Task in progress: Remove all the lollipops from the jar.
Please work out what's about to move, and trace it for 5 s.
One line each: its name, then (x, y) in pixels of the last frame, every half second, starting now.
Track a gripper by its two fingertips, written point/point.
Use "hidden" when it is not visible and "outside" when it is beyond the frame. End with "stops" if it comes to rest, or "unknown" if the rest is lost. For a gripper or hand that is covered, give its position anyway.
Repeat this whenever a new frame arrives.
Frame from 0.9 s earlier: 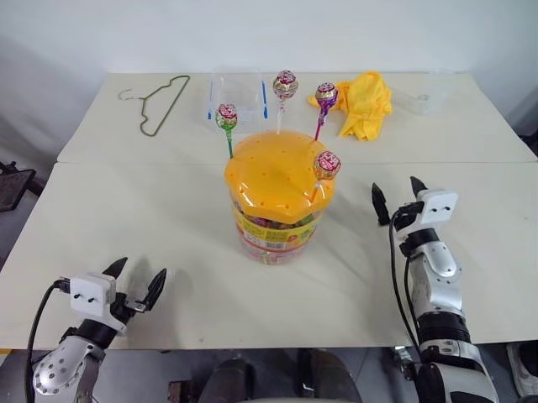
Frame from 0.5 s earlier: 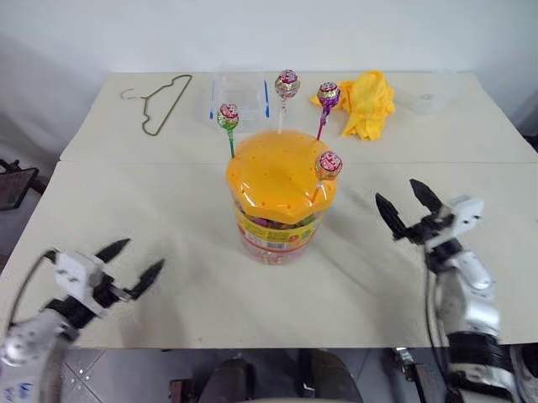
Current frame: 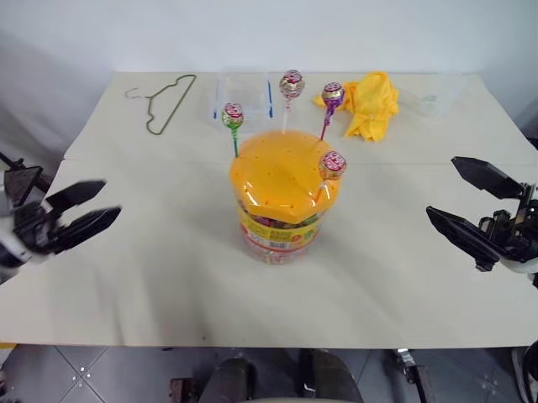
green lollipop: (232, 127) (232, 127) (195, 73) (131, 178) (96, 262) (108, 257) (114, 253) stops
orange lollipop: (329, 171) (329, 171) (329, 171) (329, 171) (329, 171) (329, 171) (348, 179) (396, 198) (426, 239) (423, 249) (423, 249)
purple lollipop: (327, 106) (327, 106) (327, 106) (327, 106) (327, 106) (327, 106) (327, 106) (327, 106) (327, 106) (327, 106) (341, 99)
left gripper: (107, 181)/(121, 207) (224, 127)/(234, 154) (193, 72)/(199, 81) (133, 175)/(136, 177) (107, 259)/(110, 260) (130, 210)/(140, 239) (164, 193)/(172, 237) (175, 208)/(179, 258) (182, 220)/(184, 273) (167, 194)/(176, 241) (147, 167)/(162, 207)
right gripper: (426, 208)/(451, 159) (406, 232)/(426, 174) (402, 229)/(425, 176) (387, 239)/(407, 189) (381, 255)/(394, 206) (347, 232)/(359, 178) (336, 213)/(350, 166) (387, 211)/(394, 192) (418, 241)/(425, 234) (391, 191)/(408, 171) (330, 110)/(348, 92)

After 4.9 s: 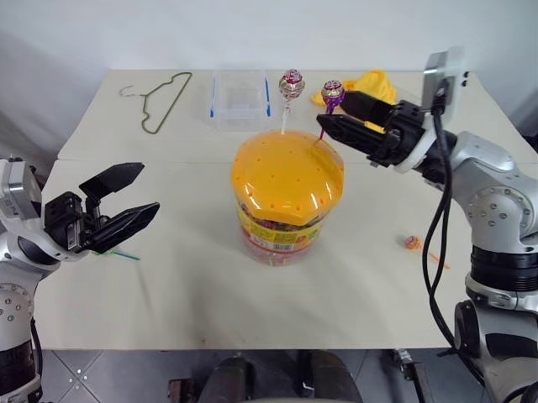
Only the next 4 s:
purple lollipop: (327, 106) (397, 70) (445, 171) (458, 248) (458, 249) hidden (458, 249) (462, 245) (481, 236)
pink lollipop with white stick: (286, 97) (286, 97) (286, 97) (286, 97) (286, 97) (283, 94) (391, 105) (442, 215) (457, 238)
left gripper: (144, 165)/(160, 204) (158, 176)/(171, 221) (181, 198)/(188, 248) (178, 191)/(187, 240) (140, 167)/(156, 206) (133, 171)/(151, 207) (171, 198)/(182, 245) (189, 211)/(197, 256) (180, 214)/(190, 253)
right gripper: (317, 118)/(336, 97) (385, 78)/(395, 69) (435, 172)/(439, 168) (435, 213)/(452, 194) (334, 150)/(352, 109) (275, 117)/(280, 102) (378, 117)/(383, 112) (435, 224)/(439, 217) (424, 230)/(444, 202)

